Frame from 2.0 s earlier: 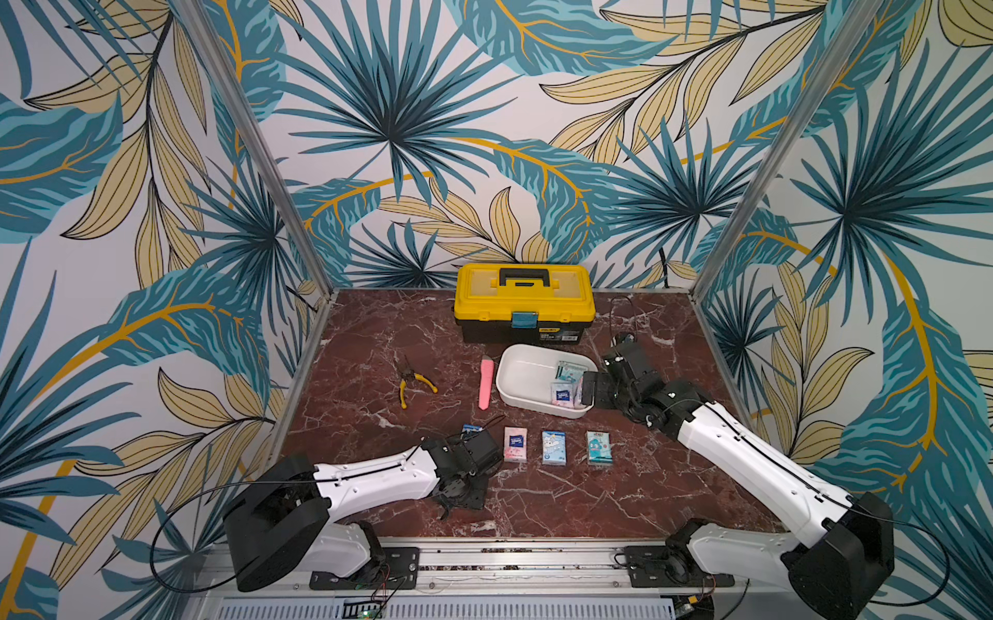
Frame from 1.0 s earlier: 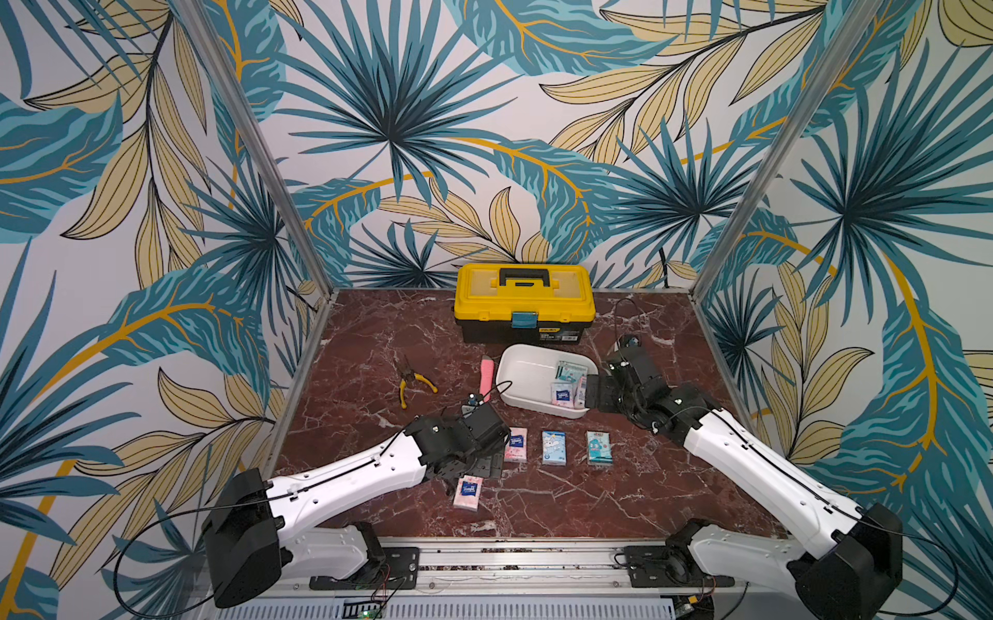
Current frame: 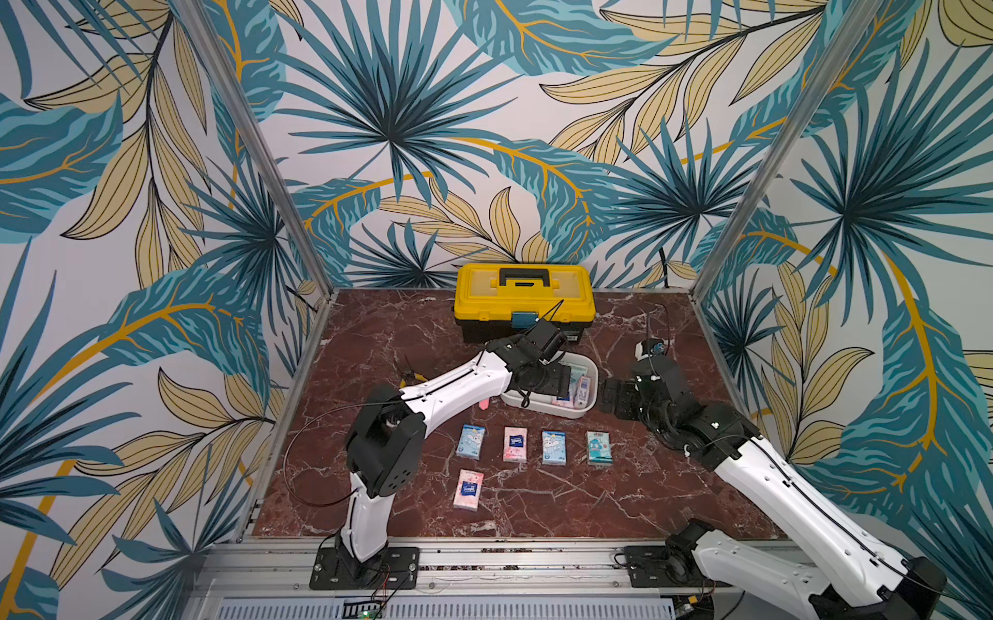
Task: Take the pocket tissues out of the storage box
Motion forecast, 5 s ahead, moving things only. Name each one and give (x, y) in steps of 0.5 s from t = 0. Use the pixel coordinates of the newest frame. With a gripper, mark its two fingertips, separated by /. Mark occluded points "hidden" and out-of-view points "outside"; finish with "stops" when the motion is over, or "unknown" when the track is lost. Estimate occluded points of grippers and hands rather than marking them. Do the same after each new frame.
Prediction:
pink tissue pack: (563, 394) hidden hidden hidden hidden (551, 381) (529, 414) (516, 457) (512, 480) (512, 489) (512, 490)
robot's left gripper: (533, 381)/(567, 386) (546, 387)/(576, 392) (551, 390)/(577, 395) (548, 391)/(569, 396) (547, 389)/(565, 394) (545, 369)/(565, 373) (526, 399)/(547, 404) (502, 449)/(524, 452) (504, 470)/(526, 473) (504, 481)/(525, 484) (499, 481)/(530, 485)

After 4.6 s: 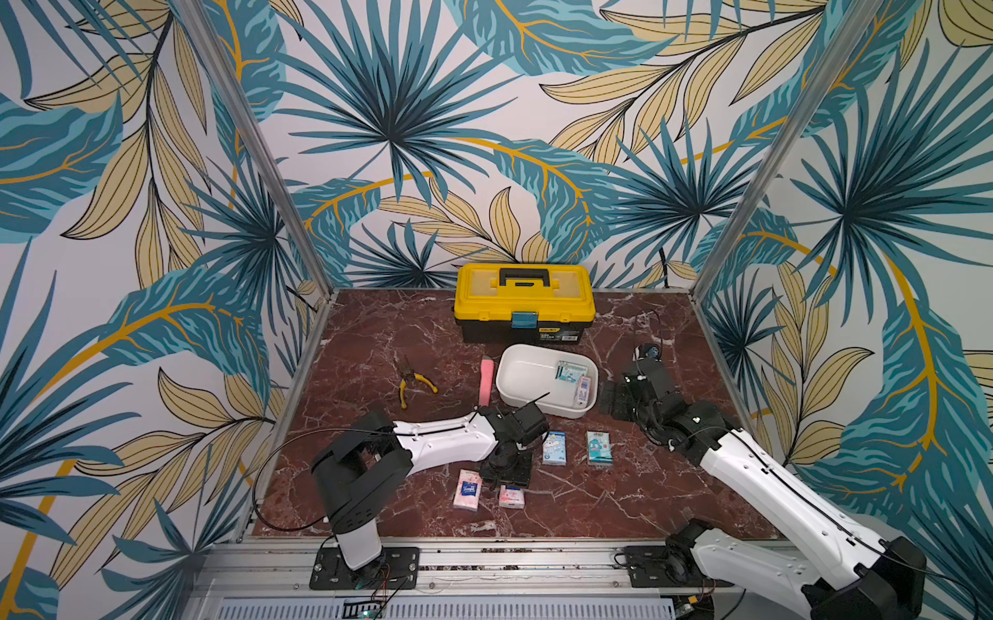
teal tissue pack: (569, 374) (569, 374) (569, 374) hidden hidden hidden hidden hidden hidden hidden (586, 448)
robot's left gripper: (503, 482)/(525, 485) (500, 478)/(532, 483) (492, 451)/(532, 458) (483, 406)/(525, 409) (475, 382)/(517, 383) (461, 371)/(505, 370) (456, 373)/(500, 370) (453, 378)/(496, 374) (451, 379)/(494, 375) (447, 379)/(491, 376) (441, 382)/(485, 383)
robot's right gripper: (604, 389)/(647, 396) (606, 390)/(650, 393) (594, 384)/(637, 381) (575, 381)/(614, 368) (566, 383)/(594, 364) (564, 380)/(581, 360) (564, 376)/(575, 358) (564, 376)/(571, 363) (565, 366)/(570, 358) (572, 348)/(580, 342) (587, 400)/(595, 399)

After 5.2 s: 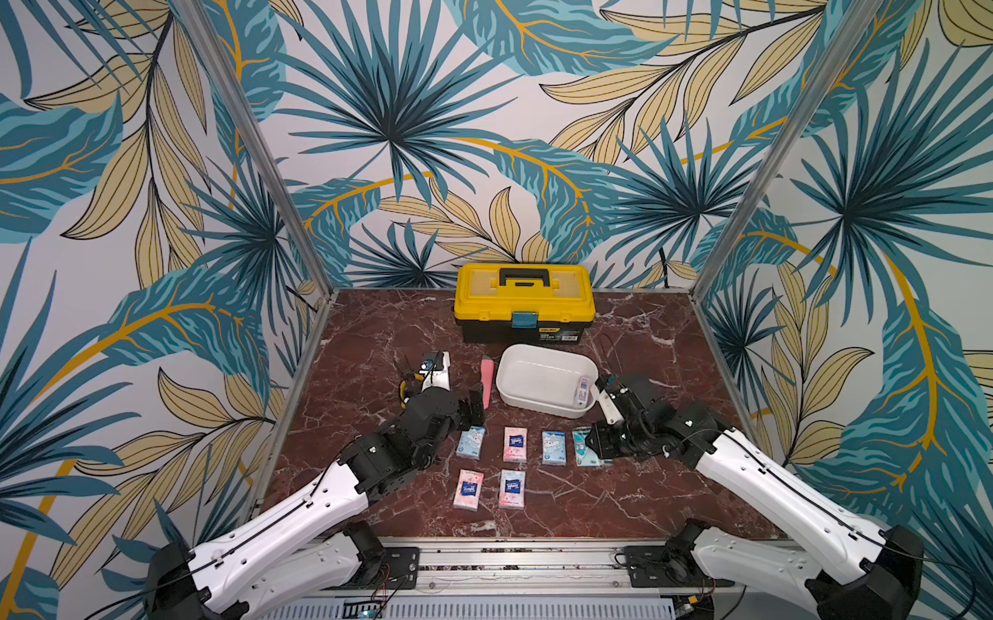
teal tissue pack: (586, 448) (568, 476) (555, 489) stops
robot's right gripper: (586, 442)/(594, 441) (567, 477)/(575, 478) (555, 482)/(562, 484) (554, 486)/(563, 488) (553, 480)/(569, 483) (551, 452)/(577, 453) (560, 389)/(591, 390) (566, 371)/(592, 372) (566, 381)/(590, 383) (569, 390)/(587, 392) (577, 392)/(583, 392)

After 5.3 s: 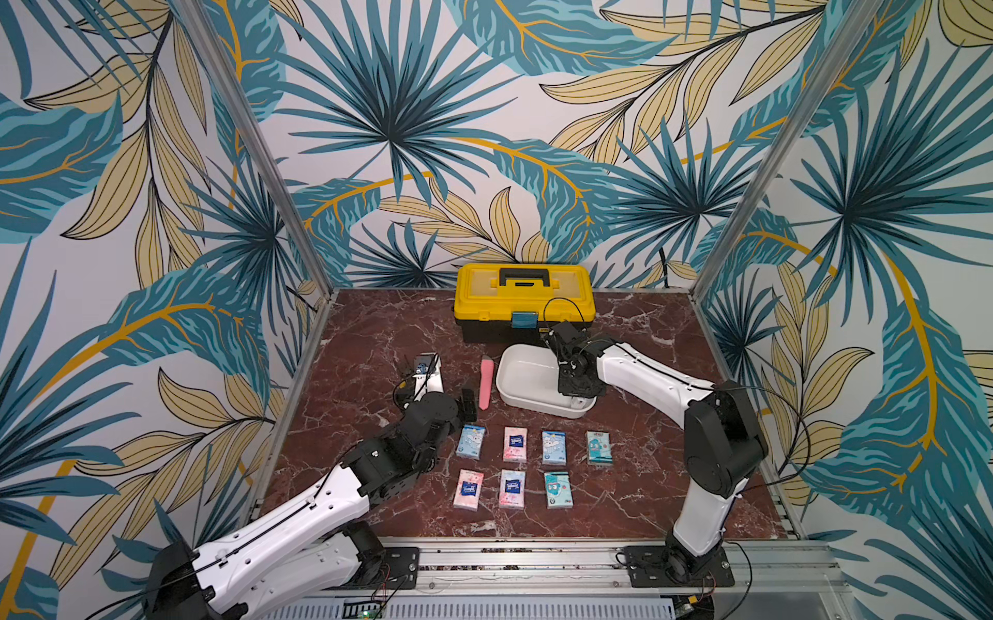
pale pink and blue tissue pack: (577, 395) (593, 418) (606, 445) (612, 482) (614, 494) (614, 494) (613, 494) (599, 492) (596, 491) (597, 492) (603, 495)
robot's right gripper: (578, 388)/(583, 389) (590, 391)/(596, 391) (613, 441)/(618, 441) (613, 476)/(617, 476) (606, 480)/(620, 483) (606, 480)/(629, 485) (606, 484)/(618, 486) (596, 481)/(606, 483) (588, 480)/(597, 482) (589, 481)/(609, 485) (601, 482)/(616, 484)

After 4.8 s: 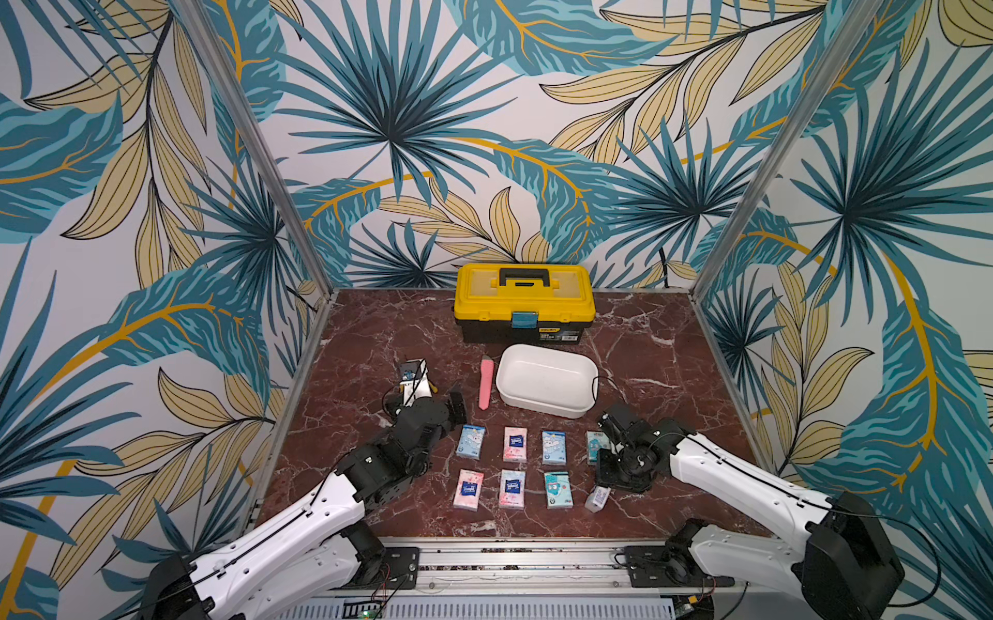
robot's left gripper: (413, 390)/(458, 385) (413, 390)/(458, 385) (414, 390)/(458, 386) (415, 391)/(459, 386) (419, 388)/(463, 384) (420, 388)/(464, 384) (420, 388)/(464, 384) (420, 388)/(464, 384) (417, 387)/(461, 382) (357, 367)/(401, 350) (327, 382)/(372, 362)
robot's right gripper: (596, 481)/(616, 484) (603, 484)/(615, 486) (594, 480)/(605, 481) (591, 479)/(604, 480) (597, 478)/(620, 483) (600, 485)/(614, 489) (605, 488)/(611, 490) (625, 494)/(630, 495) (620, 453)/(634, 457) (636, 385)/(668, 389) (648, 379)/(692, 389)

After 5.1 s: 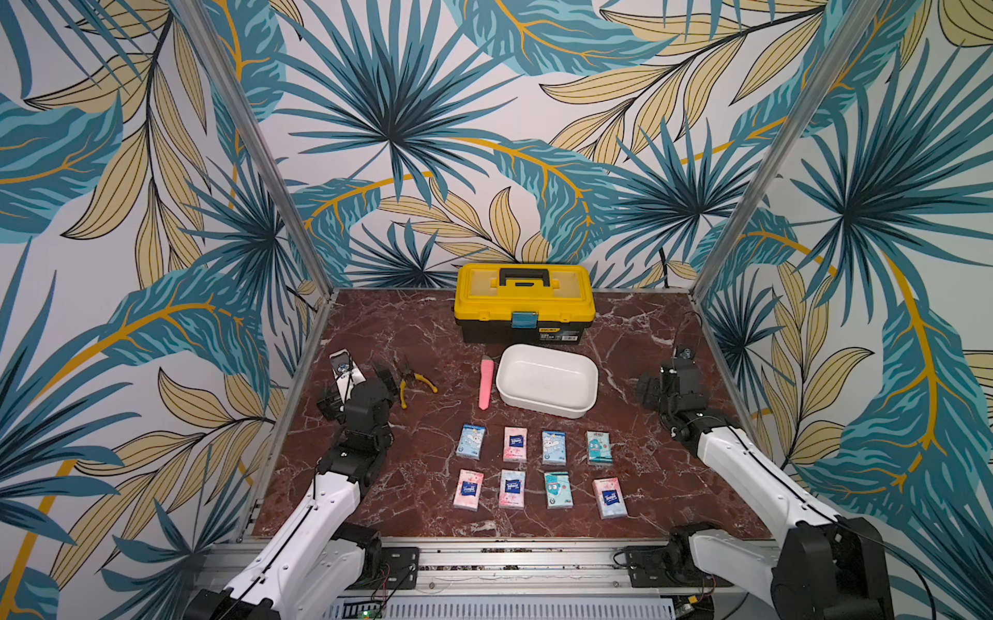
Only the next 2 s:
robot's left gripper: (327, 384)/(372, 365) (341, 377)/(385, 366) (358, 378)/(400, 373) stops
robot's right gripper: (646, 382)/(688, 392) (628, 369)/(666, 374) (621, 368)/(657, 370) stops

